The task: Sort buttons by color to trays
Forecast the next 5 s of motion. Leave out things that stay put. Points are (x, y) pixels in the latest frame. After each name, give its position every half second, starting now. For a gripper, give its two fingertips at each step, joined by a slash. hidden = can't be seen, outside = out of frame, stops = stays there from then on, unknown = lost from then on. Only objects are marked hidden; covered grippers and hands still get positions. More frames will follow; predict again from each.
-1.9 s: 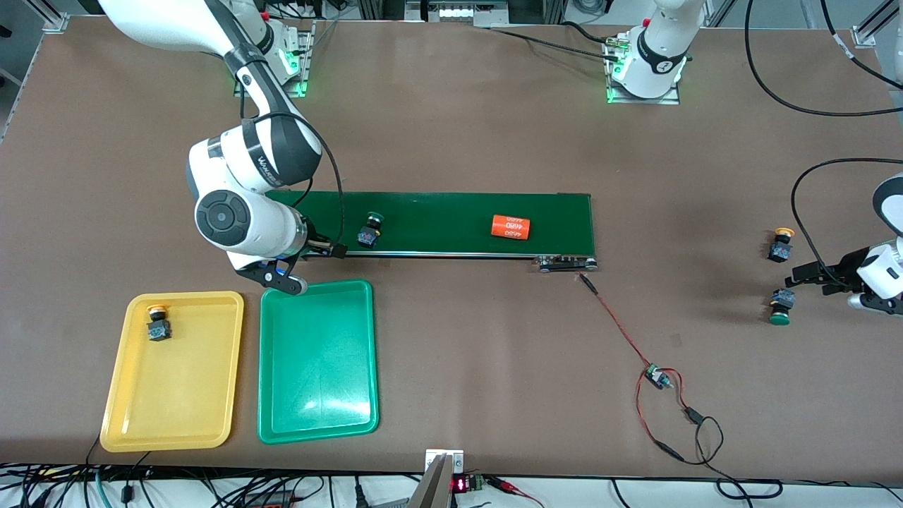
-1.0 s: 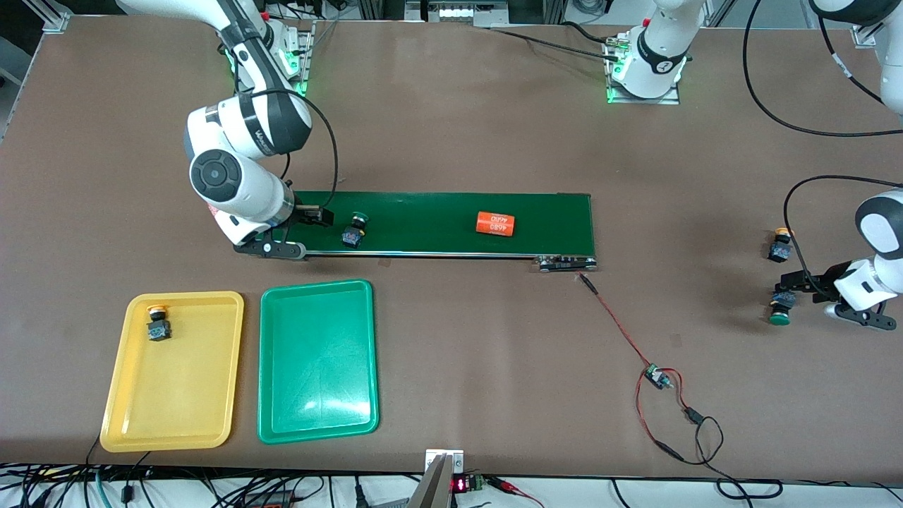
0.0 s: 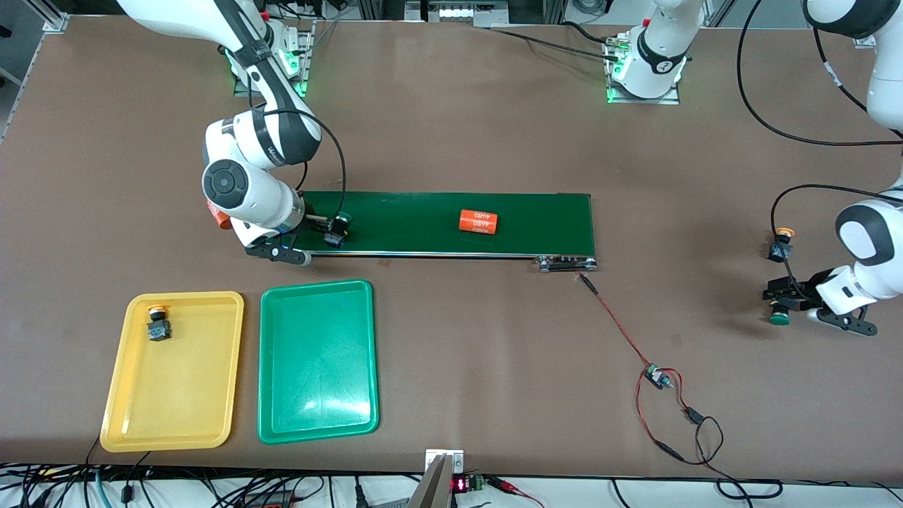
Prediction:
green push button: (337, 230) (330, 230) (323, 232) (303, 244) (264, 295) (276, 318) (289, 341) stops
green push button: (780, 306) (780, 305) (778, 294) (735, 262) (683, 237) (621, 228) (558, 219) (556, 220) (554, 225) (547, 227) (538, 227)
orange cylinder: (478, 222) (469, 221) (461, 220) (453, 220) (444, 220) (435, 220) (426, 220) (418, 220) (410, 220) (401, 220) (393, 220)
robot's left gripper: (766, 296)/(800, 307) (772, 300)/(790, 306) (773, 286)/(788, 293) (729, 253)/(746, 258) (674, 228)/(693, 230) (597, 228)/(614, 231) (554, 221)/(571, 224) (553, 220)/(570, 223) (548, 216)/(579, 222) (632, 230)/(672, 228) (718, 248)/(753, 241)
robot's right gripper: (301, 224)/(337, 232) (304, 228)/(338, 236) (316, 234)/(331, 237) (293, 246)/(310, 248) (250, 306)/(269, 303) (263, 348)/(280, 345) (270, 349)/(296, 345) (265, 344)/(303, 337) (235, 303)/(277, 297) (212, 256)/(258, 254) (132, 207)/(183, 207)

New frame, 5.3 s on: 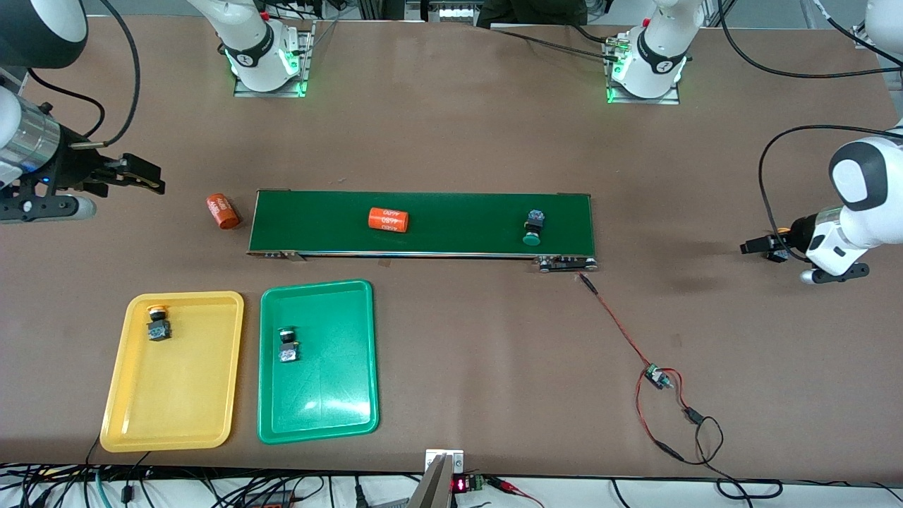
green push button: (533, 227) (524, 227) (515, 227) (506, 227) (498, 227) (490, 227) (482, 227) (472, 227) (464, 227) (456, 227) (447, 227)
yellow push button: (780, 244) (780, 244) (780, 244) (780, 244) (780, 245) (781, 247) (773, 246) (721, 236) (642, 230) (600, 228) (567, 228)
orange cylinder: (388, 220) (378, 220) (370, 219) (361, 219) (353, 219) (345, 219) (337, 219) (328, 219) (319, 219) (311, 219) (302, 219)
robot's left gripper: (743, 249)/(776, 244) (754, 244)/(789, 250) (764, 245)/(801, 259) (763, 243)/(799, 257) (764, 243)/(799, 256) (771, 248)/(787, 254) (766, 252)/(782, 258) (714, 242)/(730, 248) (605, 226)/(621, 231) (568, 228)/(584, 231) (559, 235)/(574, 237)
robot's right gripper: (109, 192)/(161, 190) (141, 195)/(192, 190) (155, 198)/(206, 194) (156, 199)/(206, 196) (159, 203)/(208, 200) (159, 205)/(209, 202) (160, 206)/(210, 203) (163, 208)/(212, 205) (163, 210)/(212, 207) (207, 206)/(254, 208) (240, 187)/(284, 189)

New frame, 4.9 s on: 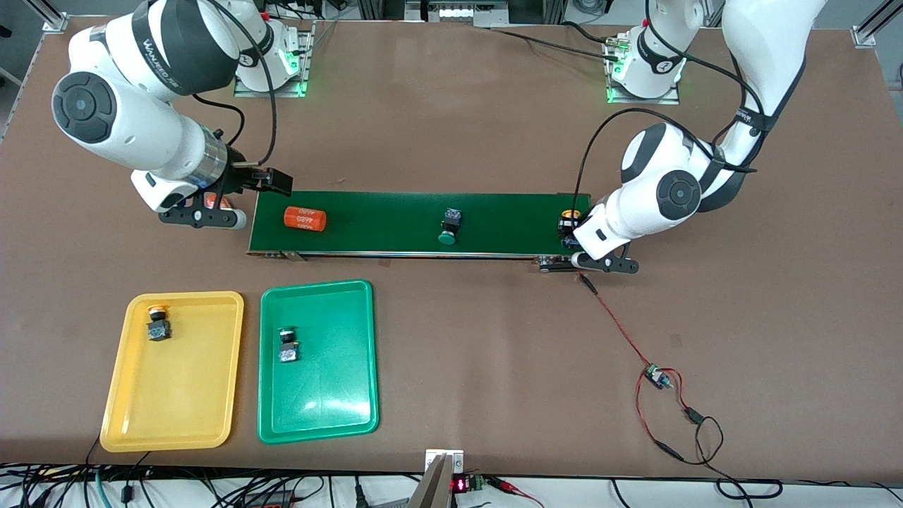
green push button: (450, 227) (441, 227) (431, 226) (422, 226) (414, 226) (406, 226) (398, 226) (390, 226) (385, 226) (380, 226) (362, 227)
yellow push button: (570, 227) (564, 230) (562, 234) (554, 234) (546, 234) (537, 234) (530, 234) (522, 234) (514, 234) (506, 233) (499, 233)
orange cylinder: (305, 219) (296, 218) (288, 217) (278, 217) (268, 217) (260, 217) (252, 218) (237, 224) (224, 240) (216, 257) (211, 269)
orange cylinder: (222, 210) (222, 210) (222, 210) (222, 210) (222, 210) (222, 210) (222, 210) (217, 207) (209, 207) (203, 210) (198, 213)
robot's left gripper: (561, 234)/(576, 237) (557, 238)/(572, 239) (555, 240)/(576, 242) (573, 228)/(614, 232) (690, 240)/(737, 232) (748, 223)/(798, 212) (781, 229)/(832, 221) (780, 229)/(832, 222) (783, 229)/(835, 222) (787, 223)/(839, 216) (794, 215)/(850, 209)
robot's right gripper: (242, 189)/(286, 192) (263, 182)/(302, 187) (308, 204)/(345, 211) (321, 210)/(359, 219) (329, 215)/(367, 223) (338, 221)/(376, 229) (343, 221)/(380, 229) (356, 221)/(393, 230) (356, 224)/(392, 232) (361, 229)/(389, 236) (353, 236)/(366, 240)

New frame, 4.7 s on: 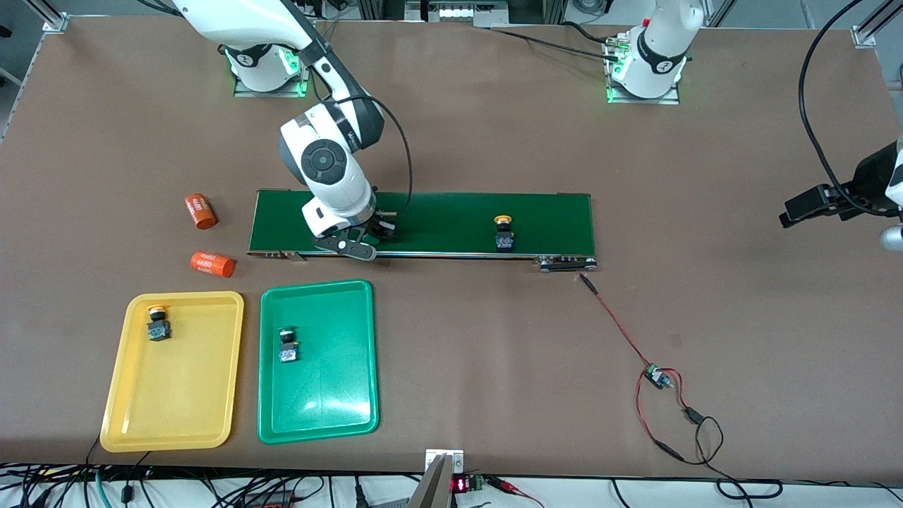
green push button: (377, 226) (350, 228) (328, 258) (330, 300) (339, 323) (352, 346) (356, 362) stops
yellow push button: (504, 233) (495, 233) (487, 233) (479, 233) (471, 233) (462, 233) (455, 233) (446, 233) (439, 233) (431, 233) (422, 233)
robot's left gripper: (784, 221)/(838, 215) (799, 211)/(857, 205) (798, 197)/(855, 192) (810, 200)/(865, 195) (809, 199)/(865, 195) (814, 199)/(870, 194) (812, 199)/(868, 195) (816, 203)/(873, 199) stops
robot's right gripper: (364, 234)/(381, 238) (339, 237)/(354, 240) (313, 274)/(329, 272) (314, 325)/(328, 321) (331, 344)/(344, 337) (336, 344)/(356, 333) (329, 346)/(365, 326) (305, 309)/(344, 294) (289, 268)/(330, 257) (276, 230)/(319, 223) (278, 226)/(321, 220)

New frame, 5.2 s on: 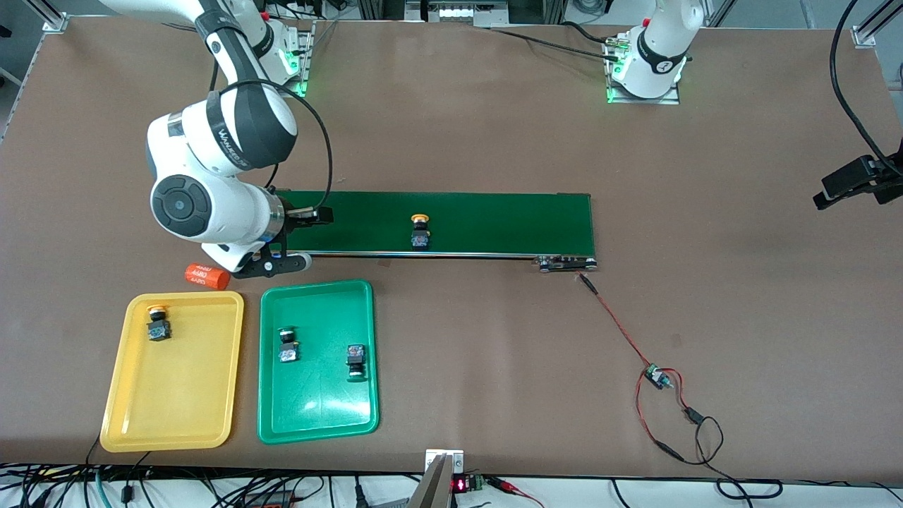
yellow push button: (419, 233) (412, 232) (404, 231) (395, 231) (386, 231) (377, 231) (369, 231) (360, 232) (335, 237) (249, 257) (186, 309)
robot's right gripper: (280, 225)/(323, 219) (303, 232)/(345, 228) (325, 229)/(365, 227) (330, 231)/(370, 232) (337, 229)/(376, 233) (339, 234)/(378, 237) (343, 239)/(380, 243) (352, 242)/(368, 244) (333, 245)/(350, 246) (231, 275)/(250, 271) (182, 328)/(200, 321)

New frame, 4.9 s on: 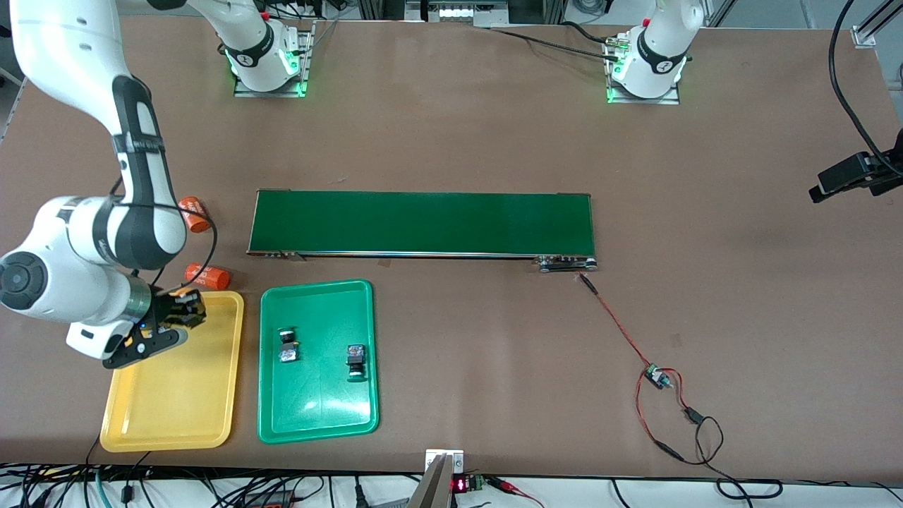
yellow push button: (186, 306) (181, 324) (192, 334) (198, 340) stops
robot's right gripper: (183, 322)/(201, 315) (179, 344)/(196, 335) (181, 347)/(200, 337) (168, 353)/(207, 334) (170, 307)/(212, 294) (118, 241)/(168, 230) (85, 171)/(139, 166) (59, 134)/(115, 132) (56, 130)/(111, 129) (56, 132)/(111, 133) (63, 134)/(118, 134)

